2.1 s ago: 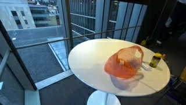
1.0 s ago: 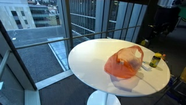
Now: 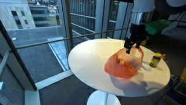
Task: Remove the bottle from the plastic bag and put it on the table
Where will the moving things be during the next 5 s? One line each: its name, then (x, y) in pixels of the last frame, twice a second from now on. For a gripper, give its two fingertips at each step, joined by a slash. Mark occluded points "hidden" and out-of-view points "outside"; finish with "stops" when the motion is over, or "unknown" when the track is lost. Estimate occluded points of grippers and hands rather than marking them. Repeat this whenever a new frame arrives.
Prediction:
gripper: (137, 48)/(128, 53) (136, 49)/(127, 54) (136, 51)/(128, 56) (141, 50)/(132, 55) (145, 51)/(136, 55) (143, 52)/(134, 56) (144, 49)/(135, 54) (142, 46)/(134, 52) (133, 49)/(127, 55) (130, 52)/(125, 58) (129, 53)/(124, 58)

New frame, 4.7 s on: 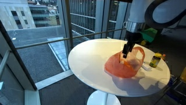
orange plastic bag: (125, 63) (124, 63) (124, 63) (123, 62) (123, 62) stops
gripper: (130, 52)/(125, 57) (128, 53)/(123, 59) (123, 56)/(119, 62) (121, 58)/(119, 64) (121, 57)/(118, 63) (120, 58)/(117, 64) (119, 60)/(117, 64) (119, 59)/(117, 63) (120, 56)/(118, 59) (122, 54)/(120, 57) (123, 53)/(120, 58)

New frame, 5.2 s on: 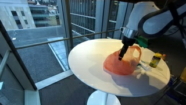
white pill bottle: (122, 62) (122, 62) (122, 62) (121, 62) (120, 59) (122, 56) (125, 54) (128, 50) (135, 44) (141, 42) (145, 45)
gripper: (123, 54)/(120, 60) (121, 57)/(118, 63) (120, 59)/(117, 64) (119, 60)/(117, 63) (119, 57)/(116, 61) (120, 54)/(118, 58) (124, 53)/(121, 57) (129, 48)/(127, 51) (137, 42)/(133, 44) (144, 40)/(140, 42) (147, 44)/(142, 46)

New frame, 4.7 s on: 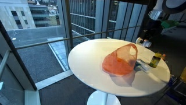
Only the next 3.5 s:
white pill bottle: (144, 43) (146, 47) (147, 51) (146, 56) (146, 58) stops
gripper: (146, 42)/(141, 43) (148, 47)/(144, 48) (149, 50)/(144, 51) (148, 54)/(143, 56) (148, 56)/(143, 57) (147, 53)/(140, 55) (150, 49)/(143, 51) (152, 46)/(147, 48)

